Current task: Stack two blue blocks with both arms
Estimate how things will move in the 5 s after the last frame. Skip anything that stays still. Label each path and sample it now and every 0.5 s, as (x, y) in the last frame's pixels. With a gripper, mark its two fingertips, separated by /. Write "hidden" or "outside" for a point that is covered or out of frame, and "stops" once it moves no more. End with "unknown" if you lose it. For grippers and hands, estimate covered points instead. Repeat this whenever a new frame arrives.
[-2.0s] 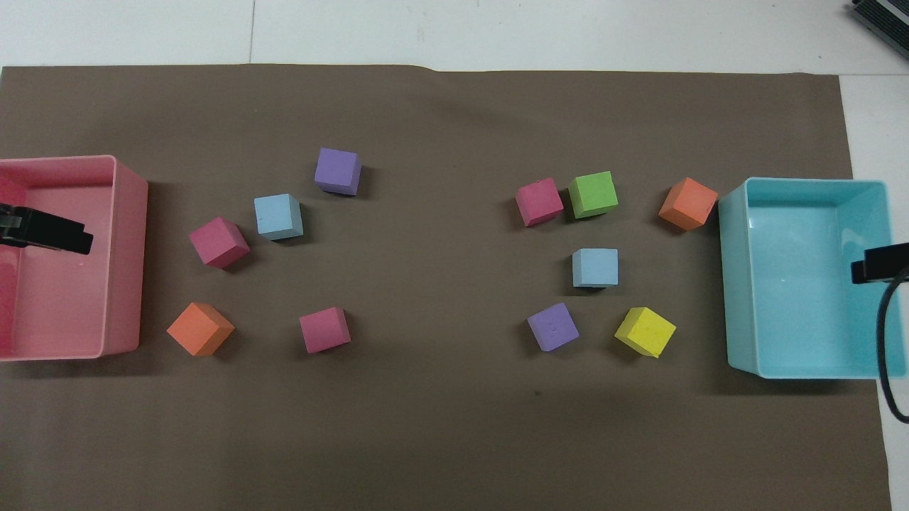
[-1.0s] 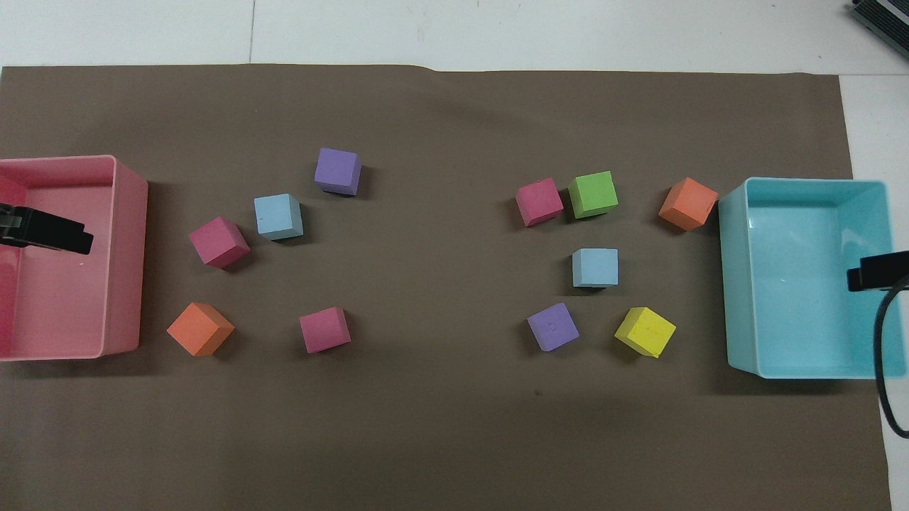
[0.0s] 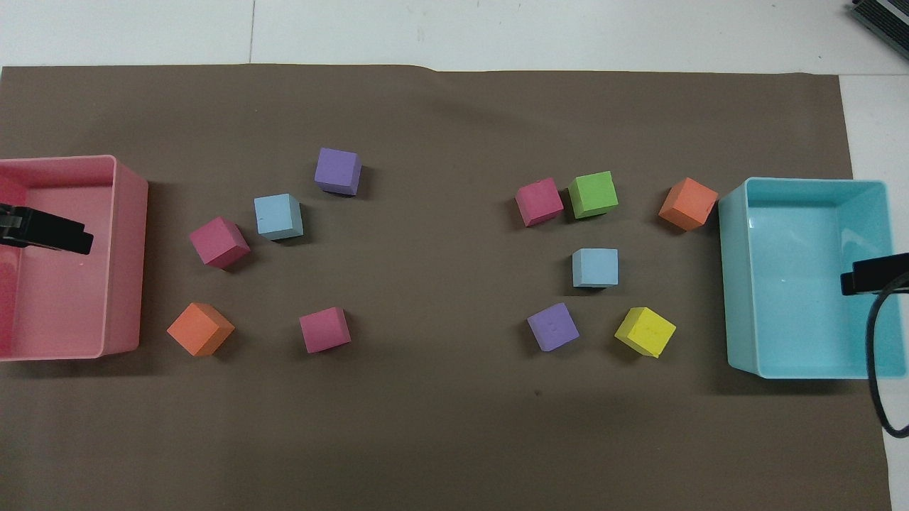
robot's right gripper: outside/(849, 284) outside/(842, 287) outside/(837, 290) (857, 274)/(778, 276) (777, 252)/(709, 257) (699, 232)/(639, 237) (651, 237)/(597, 239) (632, 261)/(581, 261) (621, 267)/(571, 268) stops

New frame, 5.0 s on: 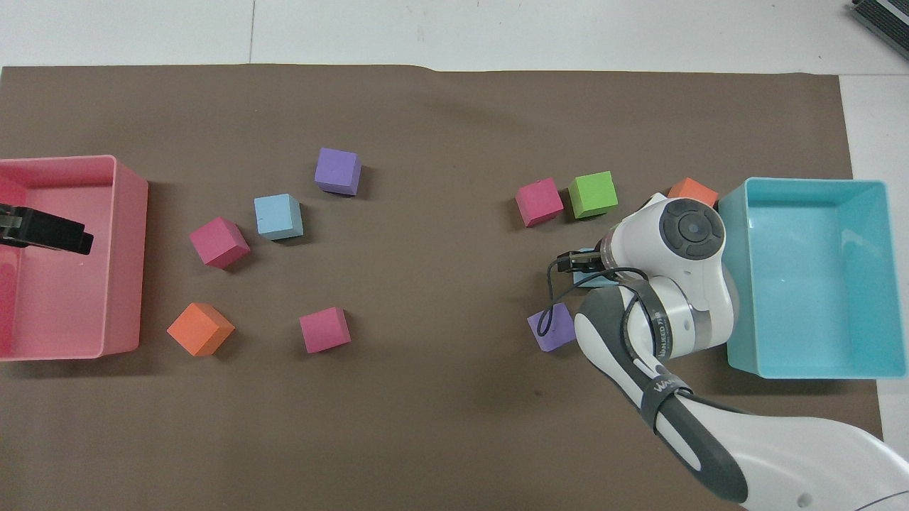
light blue block: (595, 267) (595, 267) (595, 262) (590, 249) (575, 239) (522, 240) (467, 254) hidden hidden hidden hidden
robot's left gripper: (82, 243)/outside (82, 242)/outside (82, 239)/outside (86, 240)/(3, 232) (85, 233)/(1, 225) (98, 211)/(17, 203) (180, 180)/(109, 175) (259, 195)/(202, 189) (279, 202)/(227, 198) (300, 206)/(250, 204) (302, 217)/(252, 220)
robot's right gripper: (616, 263)/(568, 265) (615, 264)/(567, 267) (604, 265)/(573, 267) (614, 241)/(579, 243) (605, 235)/(569, 238) (533, 239)/(496, 241) (475, 254)/(439, 254) (453, 260)/(419, 261) (454, 266)/(421, 266) (456, 272)/(423, 273) (459, 272)/(418, 273)

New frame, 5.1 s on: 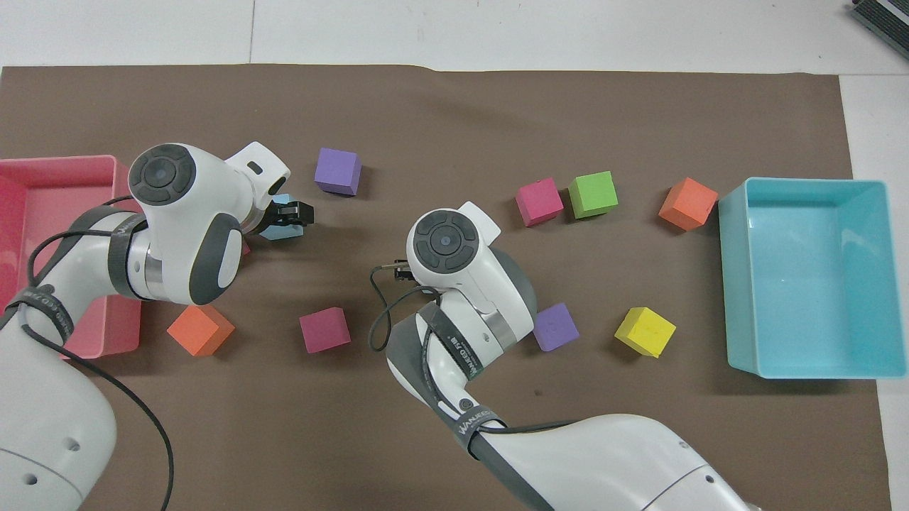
light blue block: (278, 216) (278, 216) (278, 216) (278, 216) (278, 214) (297, 218) (356, 233) (400, 245) (423, 254) hidden hidden
robot's left gripper: (302, 218)/(252, 221) (302, 217)/(254, 222) (302, 217)/(254, 221) (301, 215)/(256, 219) (294, 213)/(265, 215) (314, 217)/(281, 220) (371, 228)/(338, 231) (418, 241)/(384, 243) (441, 257)/(407, 257) (454, 268)/(422, 268) (456, 268)/(424, 267)
robot's right gripper: (462, 272)/(416, 273) (459, 268)/(409, 270) (489, 254)/(430, 253) (545, 253)/(479, 250) (571, 236)/(514, 233) (537, 240)/(490, 233) (526, 252)/(489, 242) (501, 258)/(490, 253) (489, 260)/(489, 260) stops

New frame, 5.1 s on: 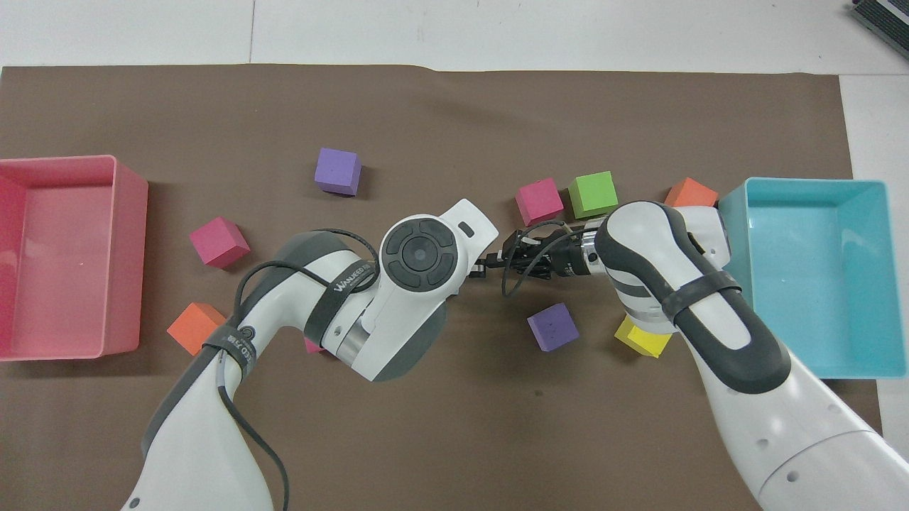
robot's left gripper: (456, 268)/(424, 267) (456, 267)/(424, 267) (459, 267)/(427, 268) (459, 270)/(427, 270) (459, 272)/(427, 273) (458, 271)/(425, 271) (464, 270)/(417, 270) (464, 253)/(409, 256) (390, 246)/(327, 246) (274, 243)/(205, 236) (151, 239)/(70, 225)
robot's right gripper: (487, 262)/(486, 261) (487, 262)/(486, 261) (487, 262)/(486, 261) (487, 262)/(486, 261) (487, 262)/(486, 261) (487, 262)/(486, 261) (487, 262)/(486, 261) (486, 262)/(486, 261) (490, 255)/(489, 254) (521, 249)/(501, 238) (592, 225)/(546, 217)

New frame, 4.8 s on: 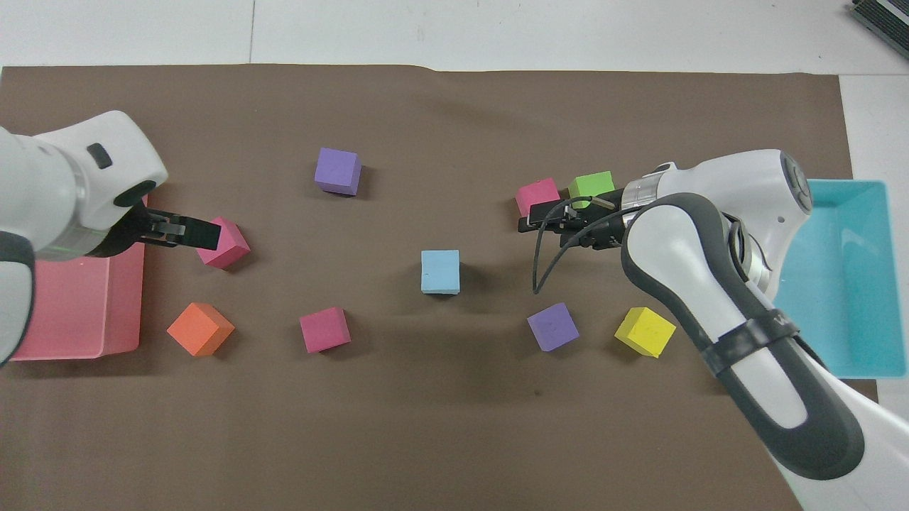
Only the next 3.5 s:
robot's left gripper: (203, 235)/(128, 224) (116, 248)/(31, 232) (95, 259)/(9, 245) (96, 252)/(12, 241) (88, 246)/(4, 237) stops
robot's right gripper: (561, 240)/(522, 226) (629, 208)/(577, 209) (709, 212)/(651, 213) (800, 238)/(736, 234) (872, 247)/(799, 240) outside/(836, 249) outside/(871, 260) outside/(874, 263)

